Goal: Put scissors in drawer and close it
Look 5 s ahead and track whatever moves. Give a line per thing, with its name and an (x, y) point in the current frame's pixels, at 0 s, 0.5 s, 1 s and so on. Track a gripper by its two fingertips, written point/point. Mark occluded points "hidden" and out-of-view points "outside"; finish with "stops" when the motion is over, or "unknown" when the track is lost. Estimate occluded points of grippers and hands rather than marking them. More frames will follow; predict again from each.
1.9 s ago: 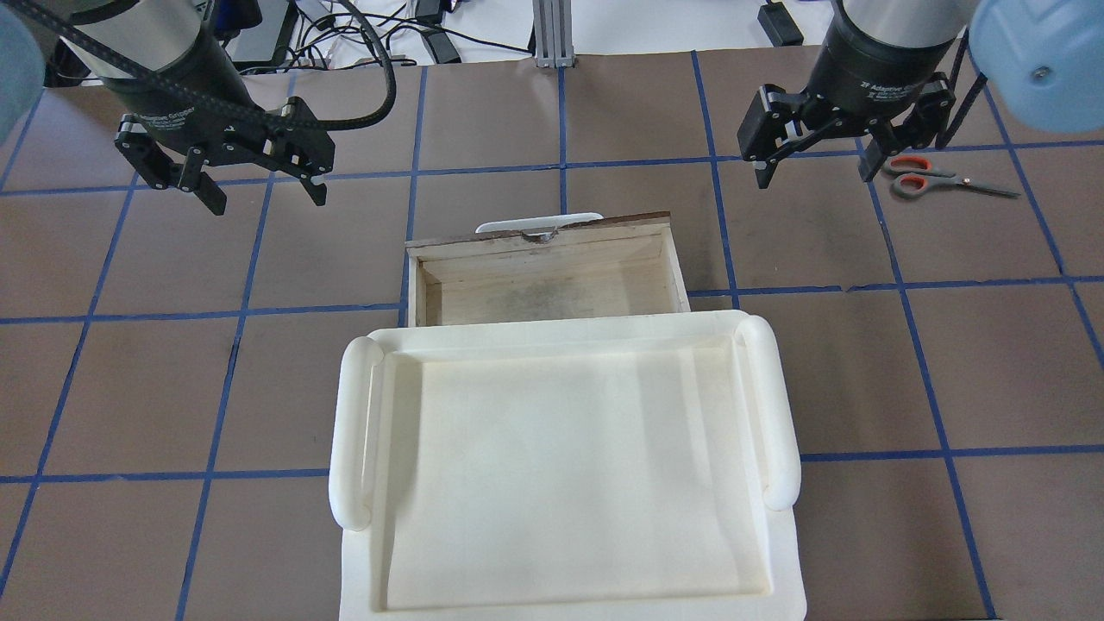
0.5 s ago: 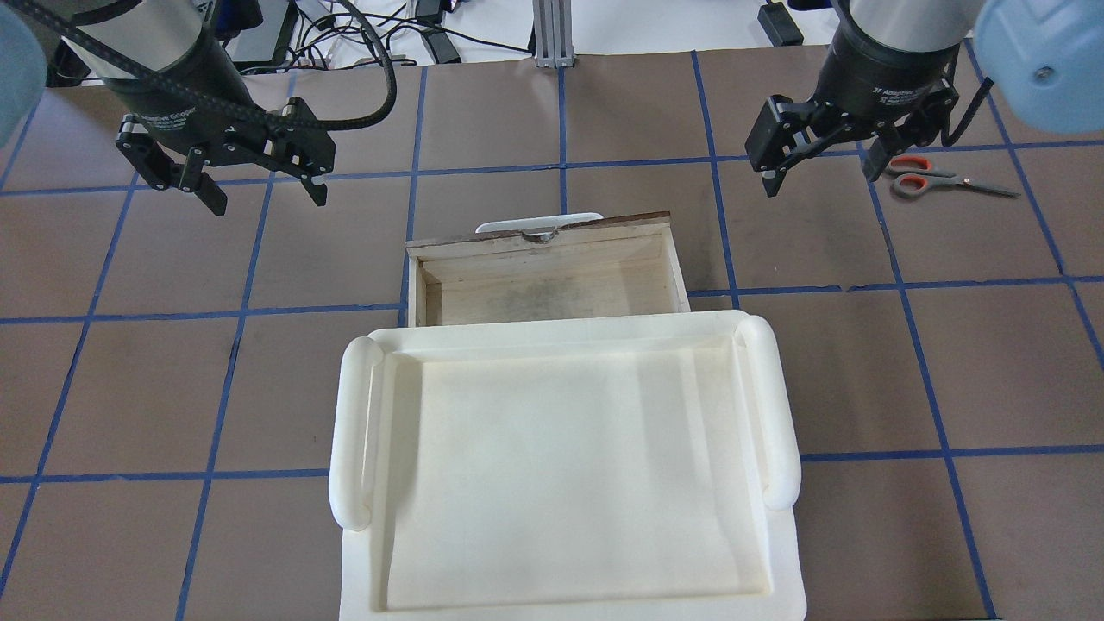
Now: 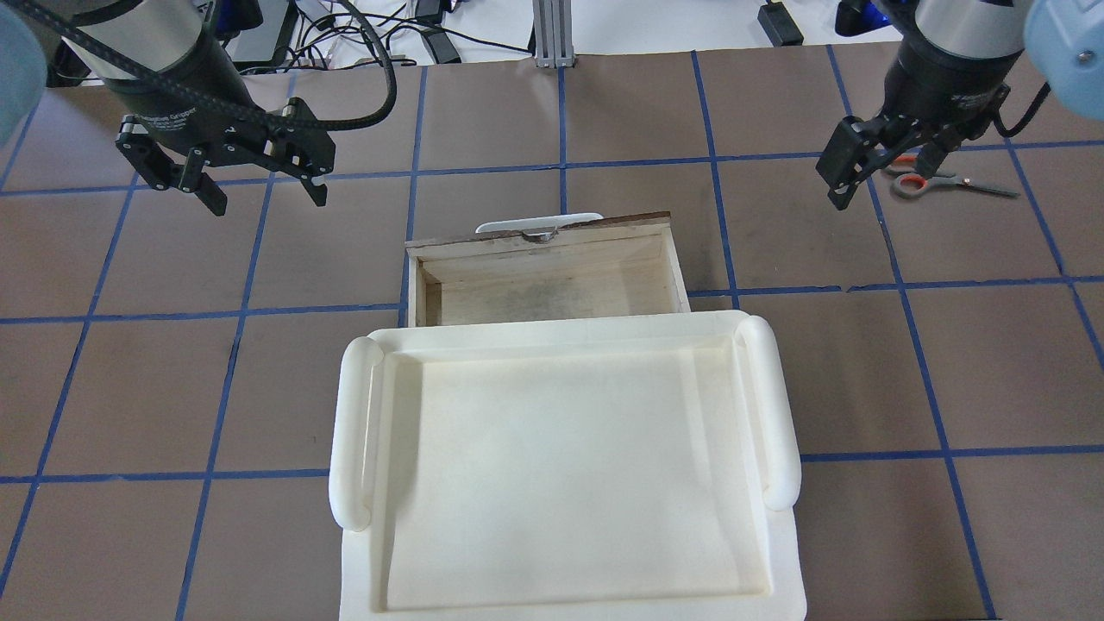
robot's right gripper: (838, 200)/(918, 172) (912, 217)/(972, 182) (965, 253)/(1003, 207) (993, 230)/(1013, 179) (995, 213)/(1002, 164) (985, 223)/(986, 174) (974, 206)/(971, 161) (968, 202)/(964, 159) (966, 197)/(963, 159) (962, 198)/(960, 164) (962, 195)/(962, 169)

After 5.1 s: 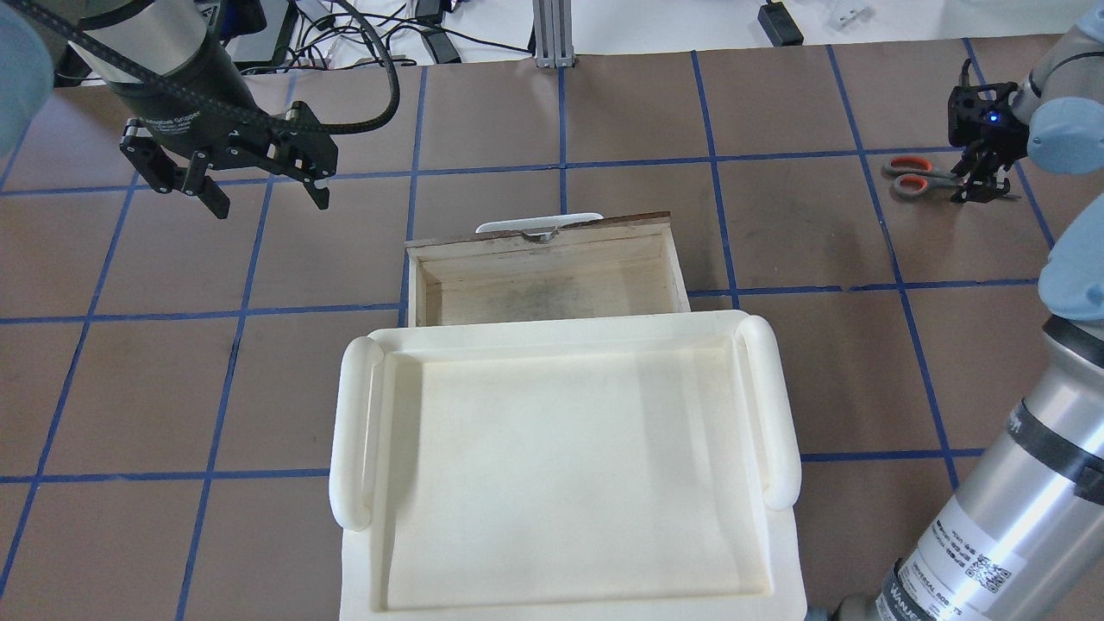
orange and grey scissors: (940, 179) (945, 182) (948, 177) (876, 153) (724, 156) (602, 195) (566, 224) (552, 253) (550, 277) (549, 302) (549, 309)
robot's right gripper: (963, 193)/(962, 171) (973, 185)/(973, 173) (977, 185)/(975, 173) (905, 151)/(900, 137) (743, 160)/(737, 144) (638, 200)/(633, 183) (597, 224)/(592, 208) (578, 263)/(572, 247) (564, 289)/(559, 273) (565, 302)/(558, 280) (568, 302)/(550, 239)

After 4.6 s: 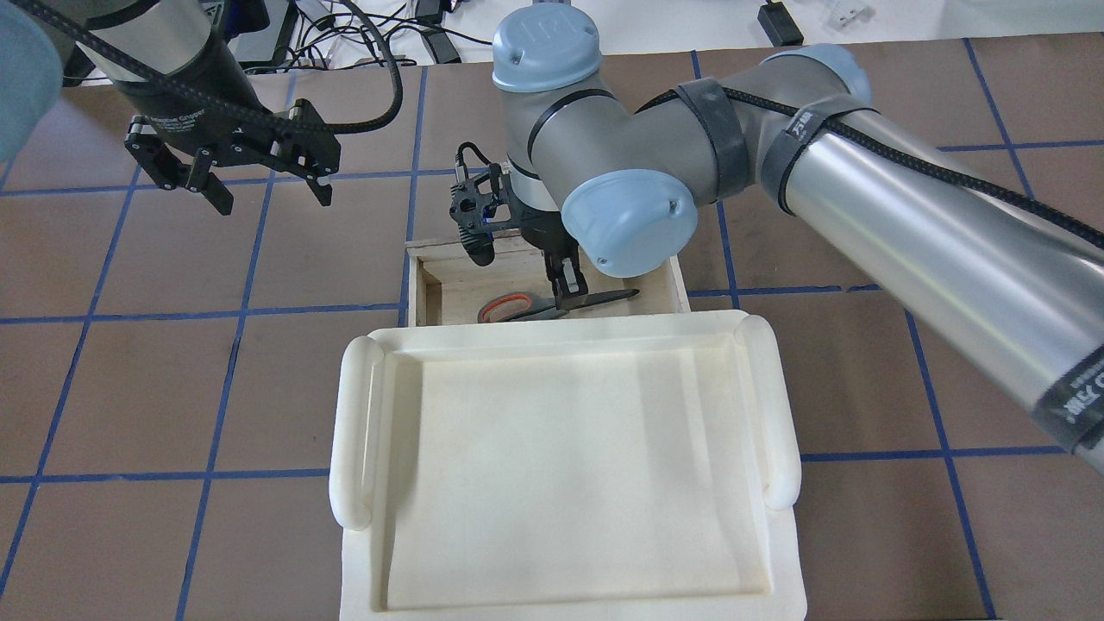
robot's left gripper: (234, 207)/(325, 198) (236, 206)/(327, 197) (240, 200)/(330, 191) (247, 195)/(335, 184) (264, 178)/(347, 169) (345, 158)/(422, 154) (415, 147)/(487, 145) (459, 167)/(526, 166) (498, 170)/(562, 171) (519, 182)/(581, 187) (525, 197)/(586, 202)
robot's right gripper: (567, 308)/(556, 272) (569, 288)/(551, 223) (615, 239)/(624, 160) (713, 193)/(765, 119) (734, 172)/(825, 132) (742, 168)/(849, 154) (761, 213)/(874, 212) (796, 216)/(912, 213) stops

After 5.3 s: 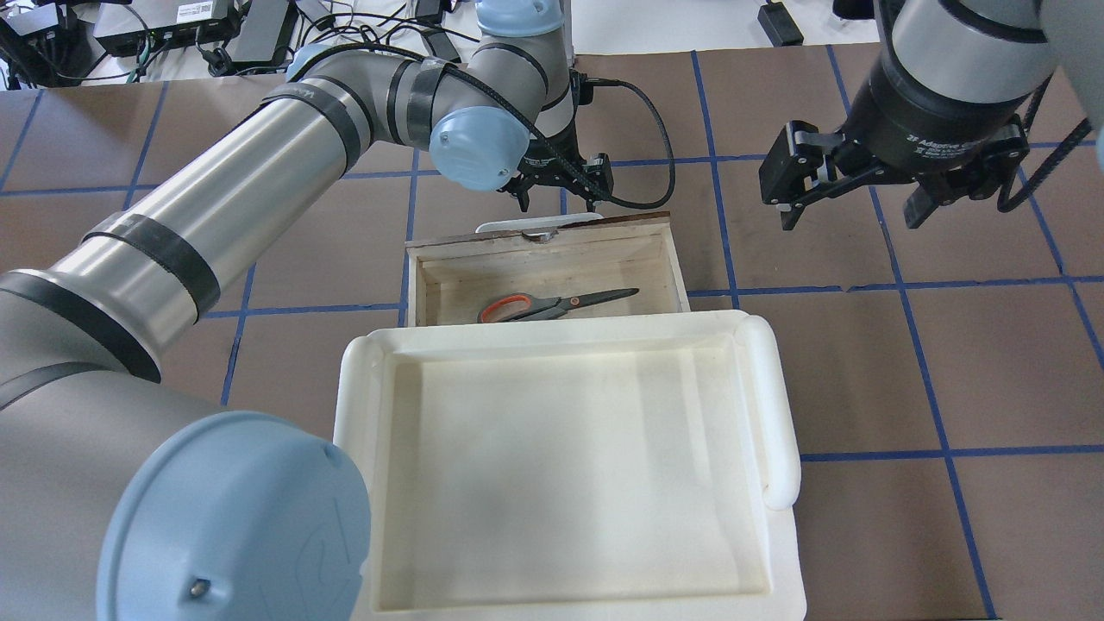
wooden drawer with white handle: (545, 279) (550, 286) (553, 292) (554, 298) (555, 306) (553, 310) (550, 319) (550, 327) (551, 339) (553, 352) (556, 364)
robot's left gripper: (528, 208)/(589, 214) (530, 216)/(593, 220) (528, 221)/(592, 225) (523, 226)/(588, 230) (518, 234)/(584, 239) (512, 246)/(580, 251) (509, 256)/(578, 260) (505, 267)/(575, 272) (501, 278)/(572, 283) (497, 295)/(568, 301) (500, 314)/(572, 320)

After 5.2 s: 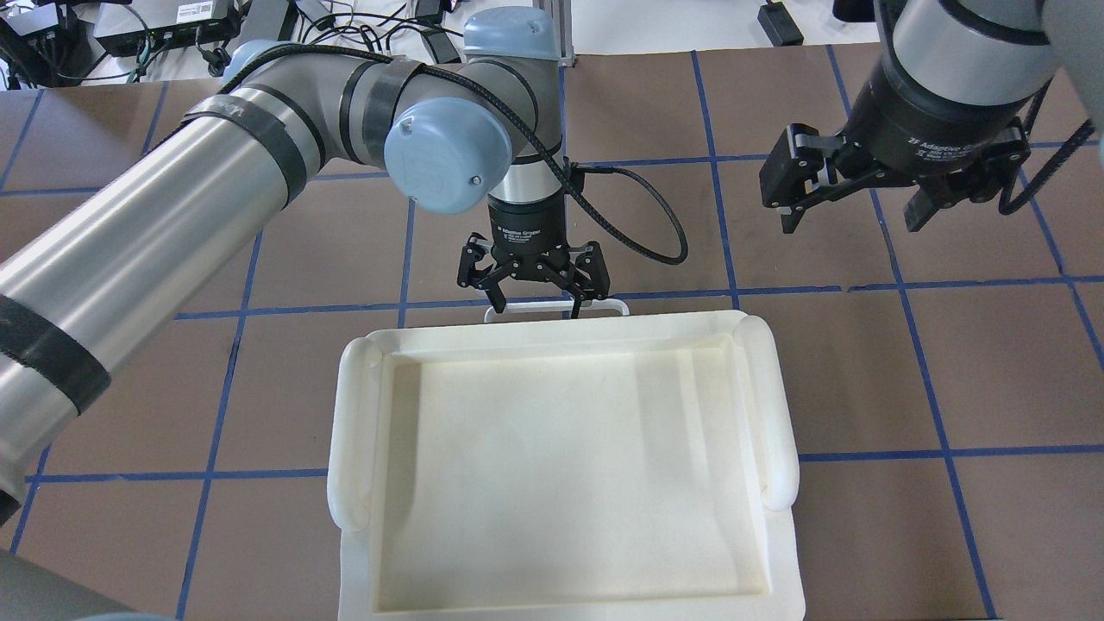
robot's left gripper: (502, 317)/(574, 324) (502, 330)/(575, 336) (497, 342)/(571, 348) (492, 353)/(568, 359) (490, 342)/(566, 348) (442, 277)/(524, 277) (307, 236)/(397, 236) (271, 237)/(360, 239) (272, 210)/(359, 211) (262, 199)/(350, 200) (250, 202)/(339, 198)
robot's right gripper: (792, 223)/(905, 221) (792, 224)/(906, 222) (792, 226)/(907, 224) (792, 227)/(906, 225) (791, 225)/(905, 223) (790, 224)/(904, 222) (787, 215)/(899, 213) (761, 205)/(869, 205) stops

